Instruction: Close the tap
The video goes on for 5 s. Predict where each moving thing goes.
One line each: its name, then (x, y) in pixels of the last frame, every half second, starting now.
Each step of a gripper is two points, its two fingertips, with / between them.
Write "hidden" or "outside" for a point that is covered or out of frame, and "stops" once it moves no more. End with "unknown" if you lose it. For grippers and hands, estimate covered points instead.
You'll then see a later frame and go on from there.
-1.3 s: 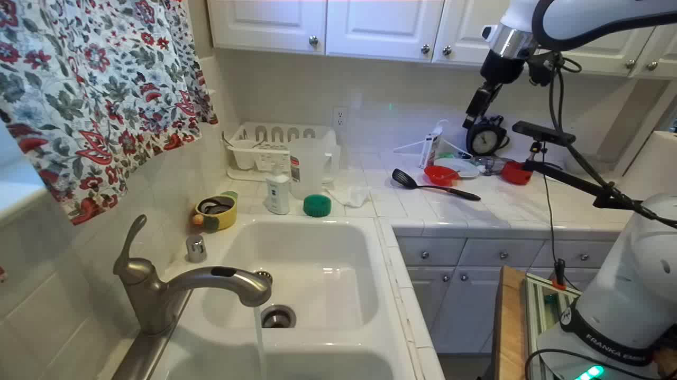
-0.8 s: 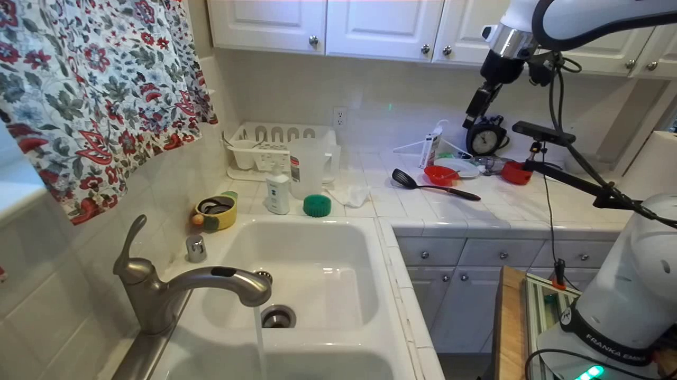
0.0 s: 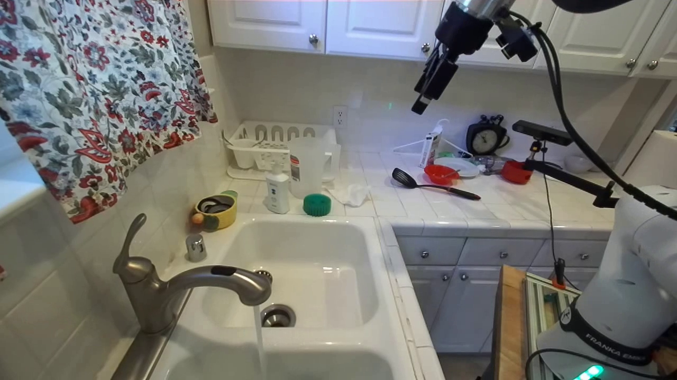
gripper: (418, 92)/(416, 111) (356, 99)/(356, 115) (295, 127)/(295, 136) (245, 138)/(245, 139) (235, 145)/(235, 146) (231, 155)/(231, 155) (199, 183)/(199, 183) (179, 193)/(178, 193) (153, 202)/(153, 202) (135, 210)/(135, 210) (133, 213)/(133, 213)

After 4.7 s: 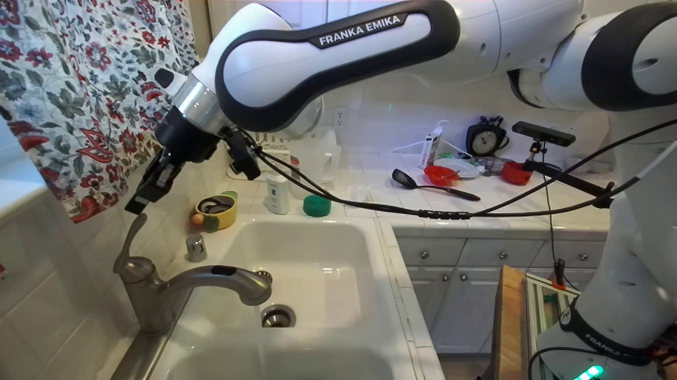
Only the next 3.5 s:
metal faucet lever handle: (131, 252) (131, 252) (132, 252) (138, 251) (142, 251) stops
gripper: (134, 210)/(134, 210) (134, 214)/(134, 215) (136, 214)/(135, 214) (157, 223)/(157, 223) (157, 223)/(157, 223) (152, 194)/(151, 196) (226, 168)/(219, 181) (281, 156)/(269, 173)

